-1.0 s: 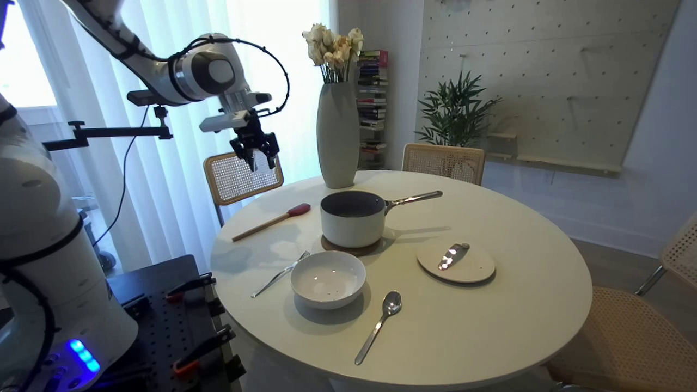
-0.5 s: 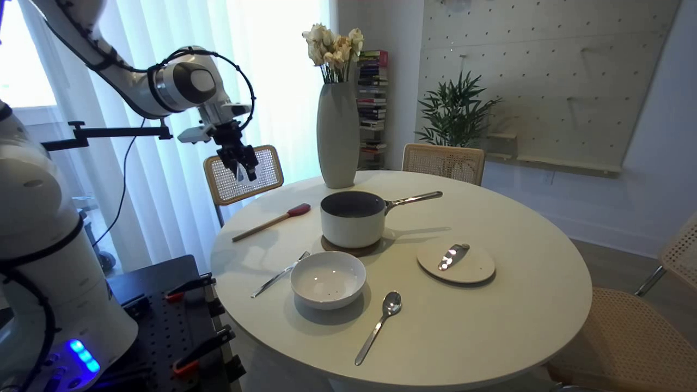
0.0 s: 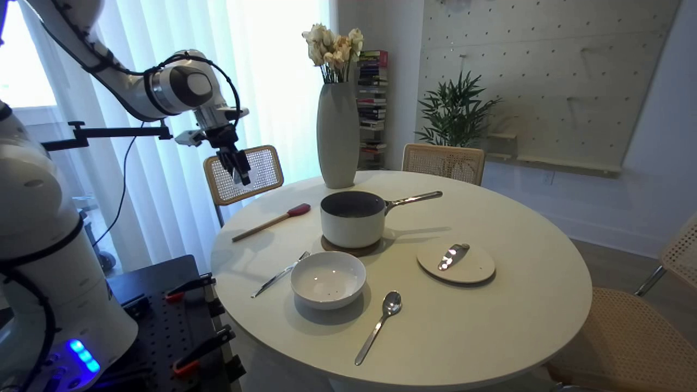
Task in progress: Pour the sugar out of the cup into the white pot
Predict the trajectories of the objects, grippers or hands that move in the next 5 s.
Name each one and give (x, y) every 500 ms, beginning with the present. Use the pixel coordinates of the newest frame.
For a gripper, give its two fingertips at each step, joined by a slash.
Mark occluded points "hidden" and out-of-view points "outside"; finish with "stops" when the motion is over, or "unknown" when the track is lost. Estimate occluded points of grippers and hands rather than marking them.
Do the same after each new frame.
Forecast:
gripper: (248, 184)/(239, 182) (246, 188)/(240, 185) (243, 191)/(237, 189) (244, 191)/(238, 189) (246, 188)/(239, 186) (259, 187)/(254, 184) (295, 207)/(290, 203) (307, 202)/(301, 198) (309, 202)/(304, 198) (309, 210)/(304, 207) (310, 214)/(305, 210)

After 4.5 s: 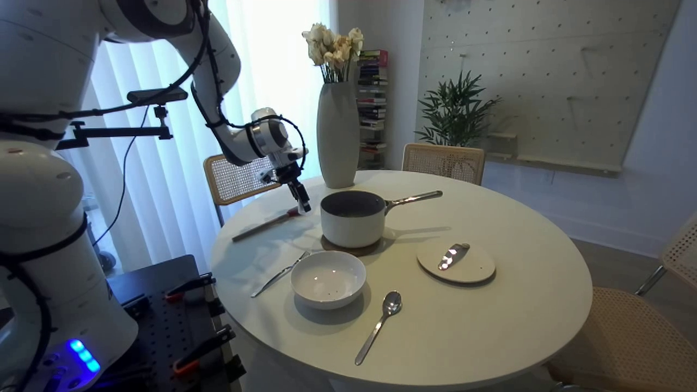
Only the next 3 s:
gripper: (309, 211)/(304, 207) (310, 214)/(306, 211) (310, 219)/(305, 215) (309, 220)/(304, 214) (309, 217)/(303, 211) (308, 204)/(302, 199) (298, 186)/(292, 183)

